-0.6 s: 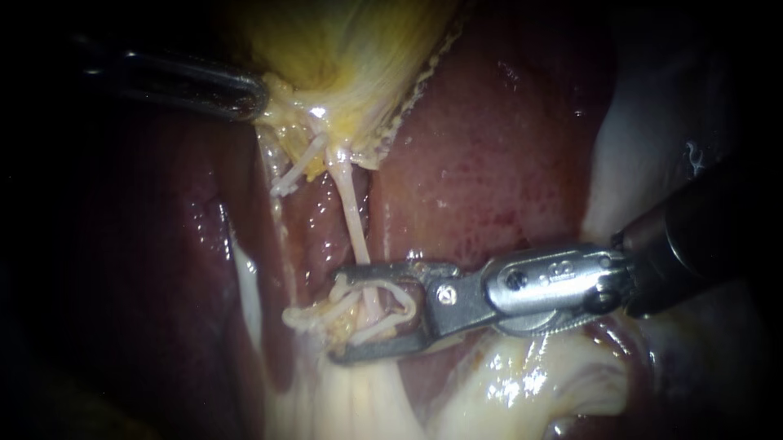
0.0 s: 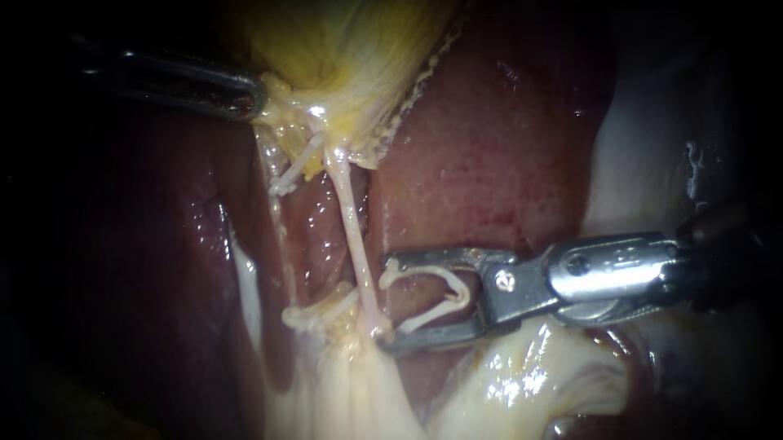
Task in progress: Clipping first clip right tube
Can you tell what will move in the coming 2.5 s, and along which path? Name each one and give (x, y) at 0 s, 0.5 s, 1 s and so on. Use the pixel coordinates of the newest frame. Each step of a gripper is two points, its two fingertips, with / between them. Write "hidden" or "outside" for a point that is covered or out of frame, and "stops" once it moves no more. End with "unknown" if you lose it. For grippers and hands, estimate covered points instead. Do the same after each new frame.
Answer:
white surgical clip: (425, 295) (404, 276) (382, 299) (364, 316) (363, 310) (362, 303)
right gripper: (387, 259)/(379, 342) (371, 244)/(358, 319) (348, 272)/(339, 343) (329, 298)/(323, 357) (323, 313)/(319, 335) (321, 307)/(316, 321)

